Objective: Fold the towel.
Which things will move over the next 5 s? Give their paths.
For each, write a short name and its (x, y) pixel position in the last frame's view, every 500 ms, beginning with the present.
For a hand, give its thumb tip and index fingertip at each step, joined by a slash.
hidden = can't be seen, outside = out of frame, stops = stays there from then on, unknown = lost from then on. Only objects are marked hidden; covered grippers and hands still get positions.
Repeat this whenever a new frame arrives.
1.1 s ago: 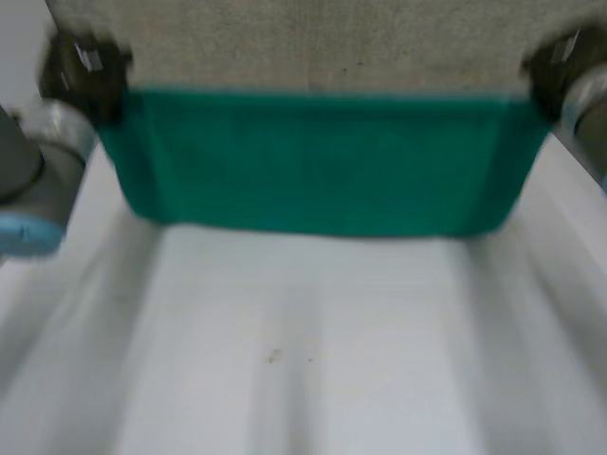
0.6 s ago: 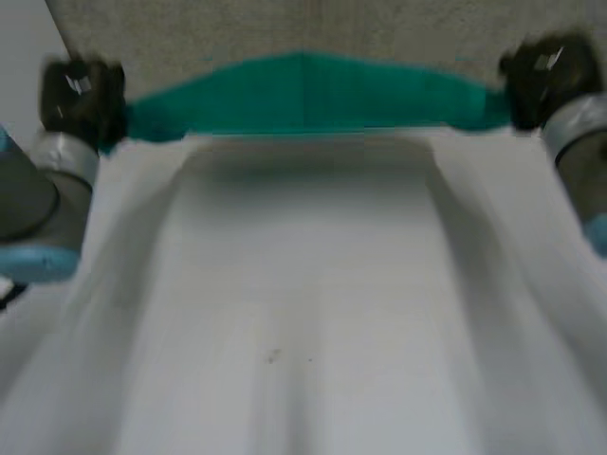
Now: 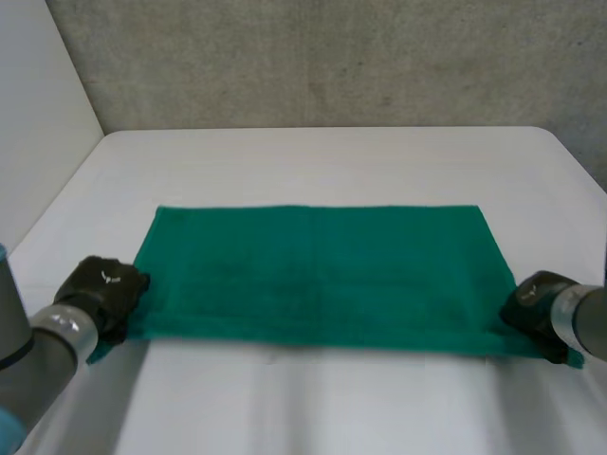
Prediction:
green towel: (326, 278) (324, 258) (324, 246) (324, 244) (329, 244) (335, 249) (332, 257) (330, 263) (336, 259) (301, 267) (294, 270)
left robot hand: (137, 304)/(147, 281) (163, 245)/(171, 221) (174, 219)/(187, 175) (170, 212)/(186, 137) (173, 242)/(187, 157) (177, 251)/(192, 167) (177, 254)/(191, 168) (180, 258)/(194, 172) (186, 261)/(200, 175) (201, 228)/(213, 134) (257, 281)/(256, 199)
right robot hand: (524, 333)/(504, 316) (488, 252)/(474, 233) (465, 208)/(451, 172) (484, 233)/(470, 172) (505, 270)/(492, 229) (473, 257)/(455, 232) (333, 244)/(295, 208) (365, 264)/(333, 199) (422, 253)/(409, 218) (311, 305)/(274, 247) (327, 296)/(302, 230)

